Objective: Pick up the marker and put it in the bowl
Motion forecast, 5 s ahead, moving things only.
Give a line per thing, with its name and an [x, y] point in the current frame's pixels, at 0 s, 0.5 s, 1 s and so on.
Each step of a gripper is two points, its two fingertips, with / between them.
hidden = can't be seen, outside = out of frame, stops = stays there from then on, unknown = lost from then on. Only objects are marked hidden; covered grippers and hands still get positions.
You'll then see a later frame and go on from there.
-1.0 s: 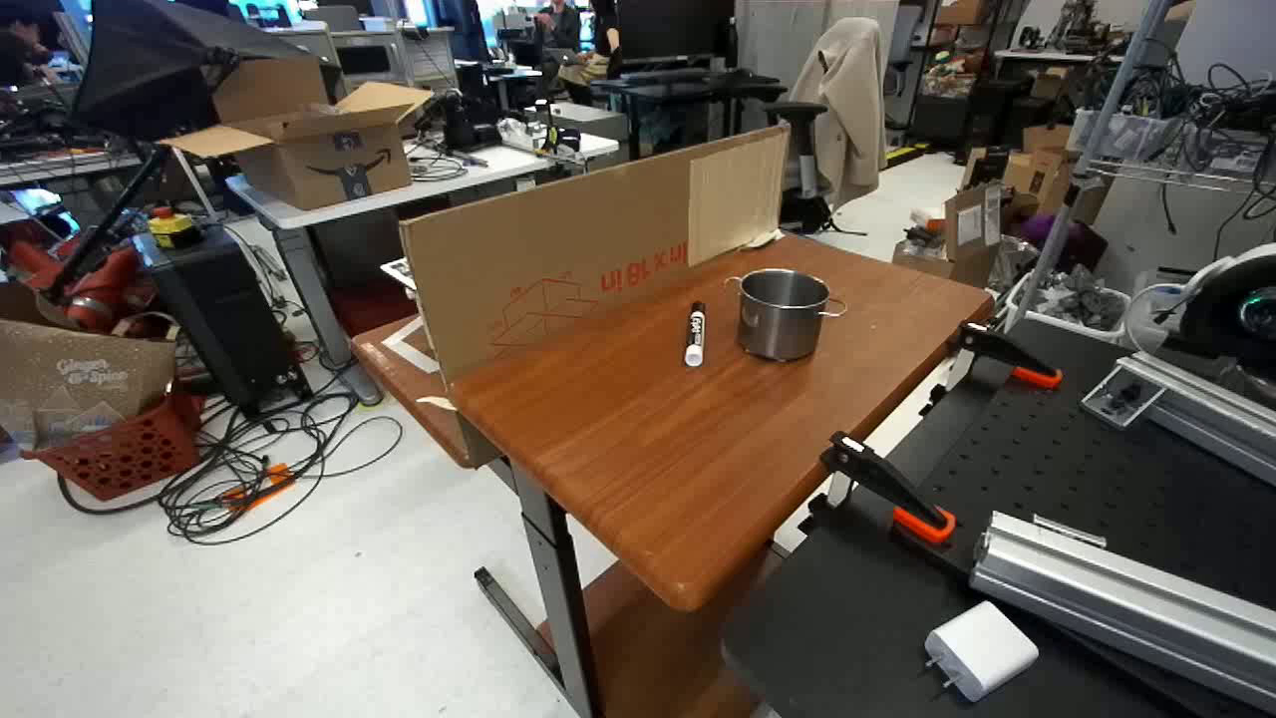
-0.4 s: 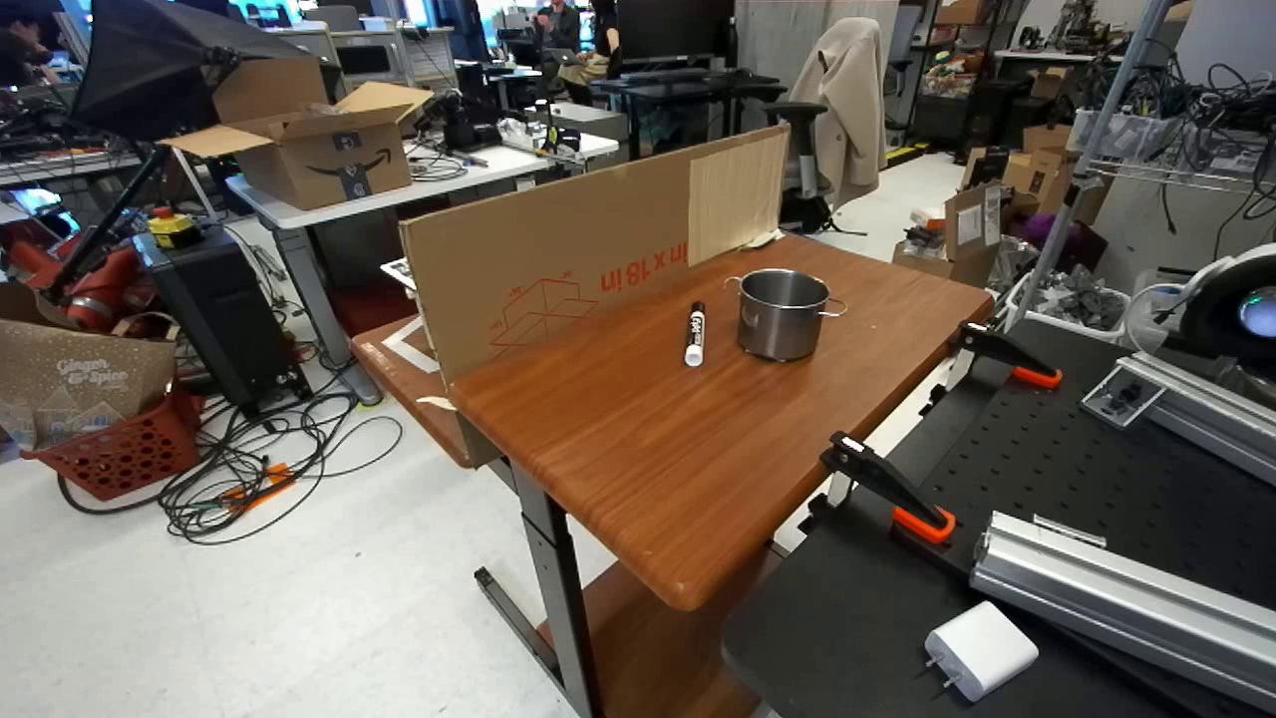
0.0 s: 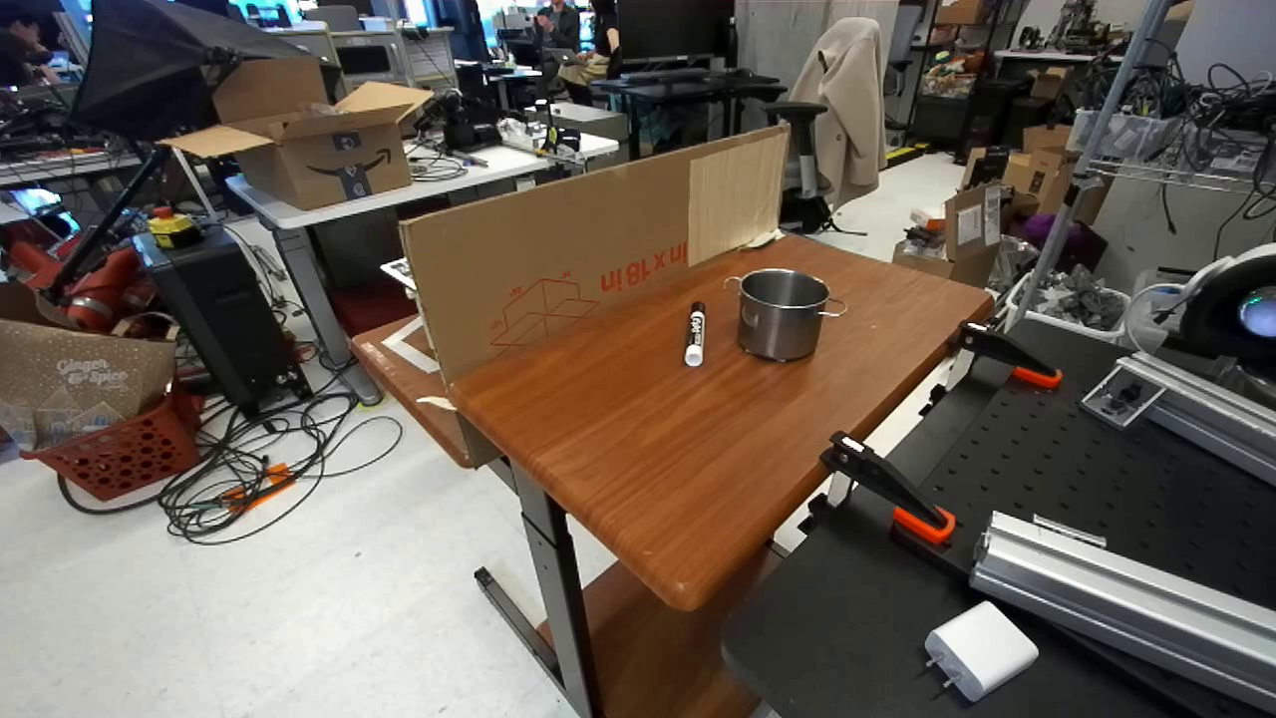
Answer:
gripper: outside outside outside [843, 7]/outside [791, 93]/[700, 87] [762, 153]/[680, 148] [746, 223]/[670, 220] [740, 271]/[667, 271] [735, 292]/[664, 292] [732, 295]/[662, 296] [724, 305]/[665, 307]

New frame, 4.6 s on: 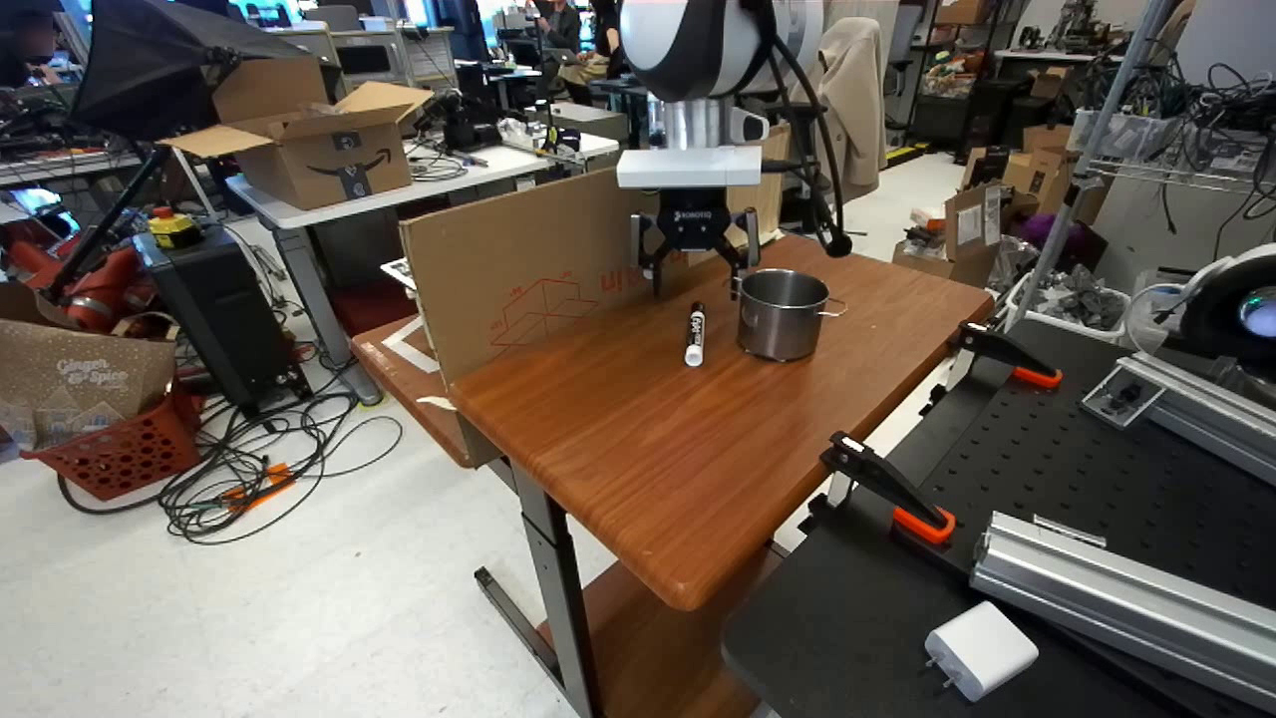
black and white marker: [696, 333] [691, 332] [686, 330] [684, 322] [695, 287] [706, 252] [749, 244] [784, 242] [793, 257] [785, 272] [778, 286]
gripper: [732, 298]/[663, 299] [720, 309]/[669, 311] [693, 309]/[680, 310] [692, 308]/[680, 309] [674, 269]/[662, 269] [700, 224]/[688, 224] [754, 212]/[740, 213] [789, 199]/[776, 201] [798, 208]/[785, 209] [788, 230]/[775, 231] [791, 230]/[762, 233]

